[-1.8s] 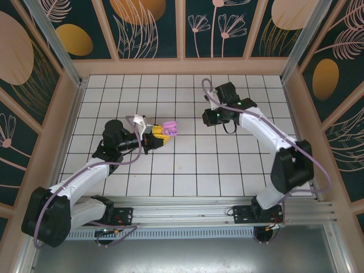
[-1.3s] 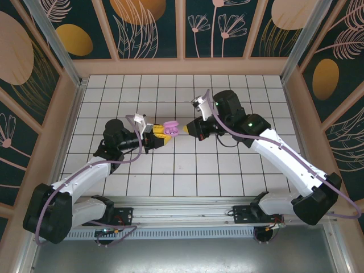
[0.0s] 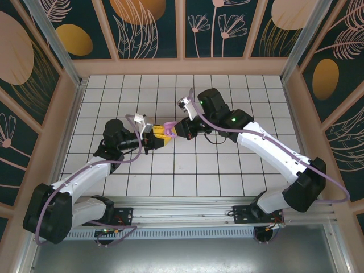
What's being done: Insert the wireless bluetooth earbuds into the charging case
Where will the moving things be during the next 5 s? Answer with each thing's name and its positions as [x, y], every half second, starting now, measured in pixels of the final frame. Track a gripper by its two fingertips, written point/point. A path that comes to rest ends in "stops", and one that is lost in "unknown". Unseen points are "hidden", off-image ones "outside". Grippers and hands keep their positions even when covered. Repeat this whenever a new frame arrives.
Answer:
purple charging case: [171, 129] [171, 129] [171, 129] [171, 130] [173, 129] [174, 125] [174, 123] [174, 120] [175, 118] [185, 109] [184, 107]
robot's left gripper: [168, 132]/[170, 136] [168, 133]/[170, 137] [168, 132]/[170, 136] [169, 132]/[170, 137] [170, 129]/[171, 133] [171, 126]/[172, 130] [171, 123]/[173, 127] [172, 121]/[173, 125] [164, 113]/[174, 129] [142, 113]/[159, 120] [139, 115]/[156, 121]
robot's right gripper: [174, 130]/[174, 129] [175, 131]/[177, 129] [174, 131]/[179, 128] [181, 122]/[187, 119] [172, 119]/[178, 117] [183, 121]/[189, 121] [176, 117]/[182, 120] [176, 118]/[178, 120] [178, 113]/[180, 115] [188, 106]/[190, 107] [186, 102]/[190, 105]

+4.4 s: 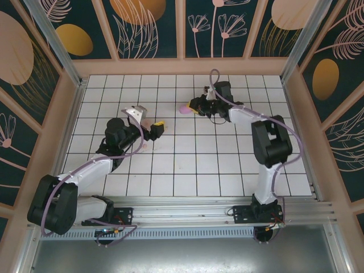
pink charging case: [149, 122] [149, 122] hidden hidden hidden [150, 122] [182, 124] [185, 125] [187, 119] [189, 113] [189, 110]
robot's left gripper: [148, 112]/[163, 121] [140, 115]/[156, 121] [134, 117]/[152, 118] [139, 120]/[152, 119] [142, 127]/[151, 127] [149, 126]/[154, 126] [179, 126]/[183, 130] [184, 126]/[187, 131] [175, 116]/[183, 128] [168, 114]/[178, 128] [178, 108]/[183, 120]
robot's right gripper: [188, 106]/[190, 108] [186, 103]/[189, 106] [190, 103]/[198, 107] [206, 106]/[214, 110] [212, 112]/[220, 116] [209, 111]/[217, 115] [187, 118]/[193, 120] [183, 126]/[187, 127] [187, 122]/[190, 124] [192, 109]/[193, 112] [189, 107]/[190, 110]

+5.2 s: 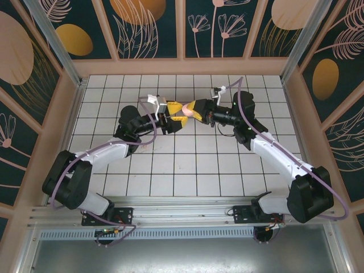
pink charging case: [188, 110] [188, 108] [189, 109] [186, 112] [184, 116] [183, 118] [183, 119] [183, 120] [183, 122] stops
robot's left gripper: [183, 107]/[187, 118] [188, 107]/[190, 115] [189, 109]/[190, 114] [184, 112]/[186, 117] [180, 117]/[182, 122] [181, 119]/[182, 124] [181, 119]/[182, 124] [181, 121]/[182, 125] stops
robot's right gripper: [188, 107]/[189, 110] [188, 106]/[188, 109] [188, 105]/[190, 111] [199, 104]/[207, 105] [194, 120]/[202, 116] [186, 125]/[193, 120] [184, 120]/[192, 115] [192, 109]/[201, 105] [188, 127]/[196, 116] [184, 130]/[190, 119] [185, 123]/[190, 116]

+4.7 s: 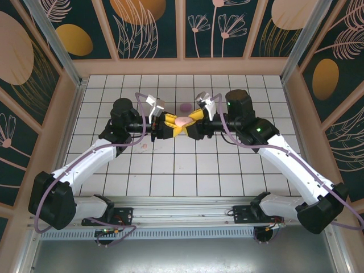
pink charging case: [183, 122] [183, 124] [183, 125] [183, 125] [183, 123] [185, 121] [185, 121] [183, 119] [170, 123] [157, 127] [151, 122]
robot's left gripper: [182, 124]/[182, 128] [182, 122]/[182, 127] [181, 126]/[181, 131] [182, 126]/[181, 131] [182, 126]/[182, 130] [183, 126]/[183, 131] [183, 125]/[183, 130] [181, 123]/[181, 128] [166, 131]/[167, 135] [154, 133]/[157, 137] [150, 126]/[153, 129]
robot's right gripper: [183, 127]/[189, 118] [185, 122]/[190, 116] [186, 123]/[191, 115] [181, 130]/[185, 122] [183, 126]/[186, 121] [190, 112]/[196, 108] [192, 112]/[198, 107] [197, 108]/[205, 105] [193, 114]/[200, 116] [168, 136]/[172, 137] [154, 142]/[159, 144]

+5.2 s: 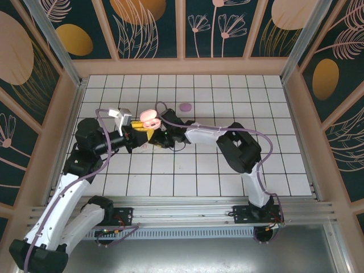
robot's right gripper: [150, 142]/[155, 144] [144, 143]/[149, 144] [144, 144]/[148, 144] [144, 144]/[148, 144] [144, 144]/[151, 145] [142, 146]/[148, 147] [143, 145]/[149, 147] [143, 146]/[149, 147] [144, 143]/[146, 143] [153, 140]/[154, 140] [183, 127]/[184, 128]

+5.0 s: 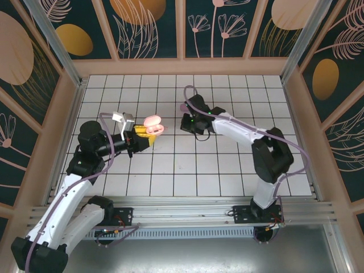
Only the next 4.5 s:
pink charging case: [154, 125] [169, 125] [173, 125] [176, 125] [176, 125] [176, 126] [171, 126] [162, 127] [153, 129] [150, 130]
robot's left gripper: [152, 131]/[154, 135] [166, 130]/[168, 134] [174, 129]/[176, 133] [174, 129]/[176, 134] [173, 129]/[175, 134] [174, 130]/[176, 135] [173, 130]/[175, 134] [161, 130]/[164, 134] [151, 134]/[155, 137] [148, 135]/[152, 139]
robot's right gripper: [184, 127]/[185, 127] [205, 117]/[206, 118] [192, 119]/[194, 119] [175, 129]/[177, 128] [174, 128]/[176, 127] [172, 130]/[176, 128] [170, 127]/[176, 124] [197, 101]/[203, 101] [175, 122]/[179, 122] [163, 127]/[166, 125]

